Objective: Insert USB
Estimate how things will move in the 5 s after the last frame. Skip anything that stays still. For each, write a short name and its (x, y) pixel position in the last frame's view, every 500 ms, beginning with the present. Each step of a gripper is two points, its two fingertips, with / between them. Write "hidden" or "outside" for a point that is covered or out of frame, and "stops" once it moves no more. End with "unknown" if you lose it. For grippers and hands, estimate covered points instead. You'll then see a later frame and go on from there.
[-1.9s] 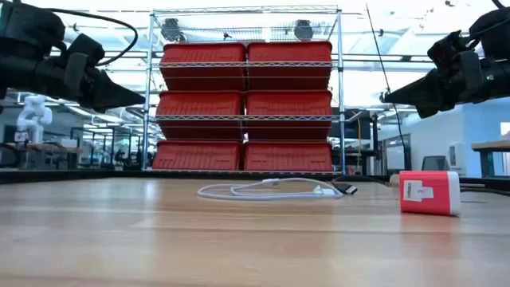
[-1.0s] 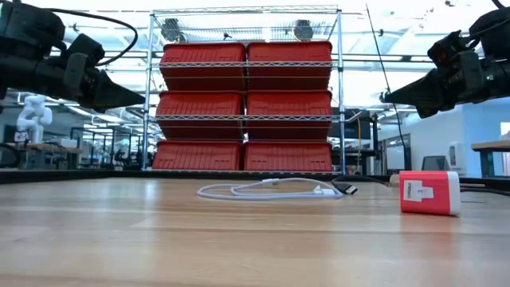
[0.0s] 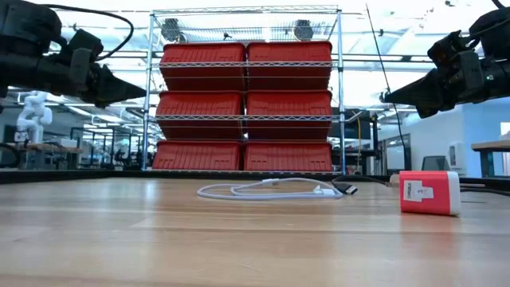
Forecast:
white power strip: hidden hidden hidden hidden hidden hidden hidden hidden (31, 183) (141, 183) (196, 182)
white coiled cable: (271, 190) (271, 190) (271, 190) (271, 190) (271, 190) (271, 190) (271, 190) (271, 190) (271, 190) (283, 189) (294, 189)
robot's left gripper: (145, 97)/(145, 97) (143, 33)/(142, 32) (179, 24)/(178, 22) (170, 35)/(169, 34) (18, 47)/(18, 47) outside outside outside (51, 183)/(51, 183) (198, 170)/(198, 170) (235, 158)/(235, 158)
robot's right gripper: (384, 100)/(384, 100) (384, 100)/(384, 100) (384, 100)/(384, 100) (383, 97)/(383, 97) (382, 88)/(382, 88) (382, 89)/(382, 89) (382, 89)/(382, 89) (382, 89)/(382, 89) (383, 88)/(383, 88) (382, 80)/(382, 80) (400, 21)/(400, 22)

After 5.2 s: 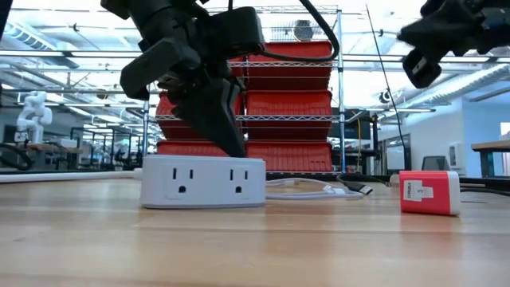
red USB charger: (430, 193) (430, 193) (430, 193) (430, 193) (430, 193) (432, 193) (377, 159) (275, 137) (172, 115) (118, 104) (101, 86)
white power strip: (203, 182) (137, 182) (136, 182) (134, 182) (129, 182) (127, 182) (120, 181) (112, 181) (104, 181) (88, 181) (57, 180)
robot's left gripper: (240, 157)/(240, 157) (259, 144)/(259, 144) (263, 65)/(263, 65) outside outside outside outside outside stops
robot's right gripper: (399, 35)/(395, 41) (436, 61)/(420, 84) (471, 34)/(442, 62) (467, 112)/(449, 130) (419, 179)/(408, 181) (418, 192)/(411, 192) (363, 146)/(355, 153) (171, 6)/(174, 24) (129, 69)/(136, 79) (114, 82)/(122, 90) (93, 69)/(103, 80)

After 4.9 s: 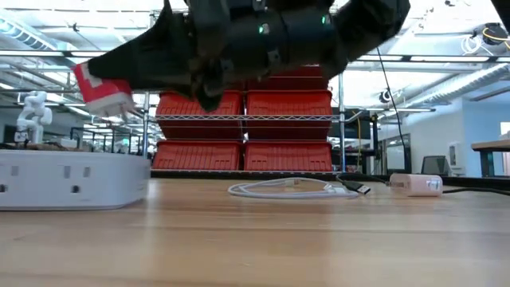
red USB charger: (104, 88) (89, 76) (87, 80) (85, 80) (86, 59) (91, 77) (62, 102) (45, 111) (49, 112) (55, 114) (54, 114)
white power strip: (68, 180) (16, 177) (15, 177) (18, 177) (32, 177) (39, 177) stops
robot's right gripper: (98, 69)/(108, 79) (87, 55)/(97, 67) (84, 61)/(95, 72) (82, 61)/(92, 72) (79, 19)/(89, 34) (101, 56)/(104, 65) (44, 92)/(50, 100) (49, 103)/(54, 110) (53, 108)/(57, 115) (57, 116)/(61, 123) (57, 117)/(60, 124)

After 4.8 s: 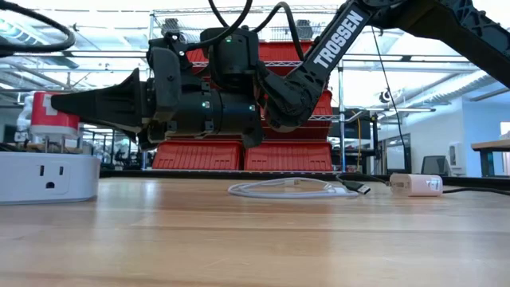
red USB charger: (55, 115) (52, 113) (53, 113) (57, 121) (60, 128) (66, 133) (79, 135) (60, 135) (59, 135) (58, 135) (53, 134)
white power strip: (43, 177) (41, 177) (41, 177) (41, 177) (42, 177) (45, 177) (53, 177) (41, 176) stops
robot's left gripper: outside outside outside outside outside outside outside outside outside (0, 148)/(0, 148) (24, 146)/(24, 146)
robot's right gripper: (57, 117)/(61, 124) (57, 117)/(61, 124) (61, 116)/(64, 123) (67, 118)/(69, 125) (71, 132)/(74, 138) (72, 152)/(80, 162) (87, 144)/(95, 157) (101, 125)/(108, 134) (79, 92)/(80, 92) (75, 82)/(75, 82) (74, 93)/(74, 93)

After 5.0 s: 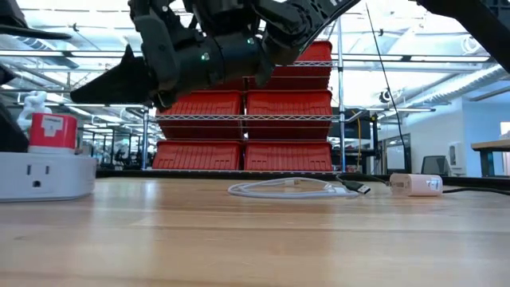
red USB charger: (53, 134) (50, 133) (33, 132) (29, 131) (23, 130) (13, 128) (13, 128) (15, 128) (14, 128) (10, 128) (10, 128)
robot's left gripper: (24, 146)/(24, 146) (37, 140)/(37, 140) (37, 54)/(37, 54) (39, 93)/(39, 93) (44, 137)/(44, 137) (55, 82)/(55, 82) (30, 104)/(30, 104) (37, 119)/(37, 119) (60, 58)/(60, 58) (74, 16)/(74, 16) (23, 49)/(23, 49)
robot's right gripper: (74, 93)/(74, 93) (72, 89)/(72, 89) (125, 127)/(125, 127) (127, 163)/(127, 163) (125, 168)/(125, 168) (131, 147)/(131, 147) (137, 149)/(137, 149) (147, 159)/(147, 159) (208, 86)/(208, 86) (331, 142)/(331, 142) (331, 94)/(330, 95)

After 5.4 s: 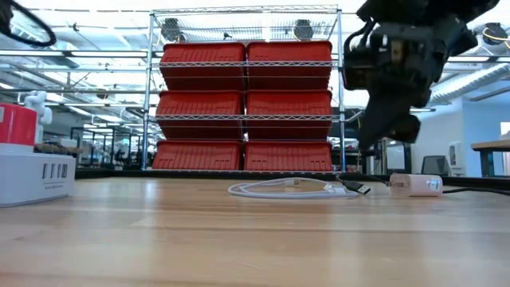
red USB charger: (10, 128) (41, 131) (72, 133) (75, 133) (76, 133) (75, 134) (68, 134) (61, 133) (57, 133) (55, 133) (53, 133)
white power strip: (28, 179) (38, 179) (49, 179) (51, 179) (52, 179) (51, 178) (47, 178) (44, 177) (42, 177) stops
white coiled cable: (293, 189) (288, 189) (283, 189) stops
black USB cable: (424, 187) (423, 187) (422, 187) (421, 187) (420, 187) (399, 178) (347, 152) (296, 126) (241, 108) (179, 134) (162, 187)
robot's left gripper: outside outside outside outside outside outside outside (49, 132)/(49, 132) (127, 43)/(127, 43) (182, 4)/outside (177, 10)/outside
robot's right gripper: (360, 142)/(361, 149) (345, 172)/(350, 176) (341, 180)/(345, 184) (329, 174)/(336, 181) (327, 190)/(335, 196) (326, 177)/(327, 178) (285, 109)/(285, 109) (269, 49)/(269, 49) (250, 7)/(250, 7) outside (208, 32)/(208, 32)

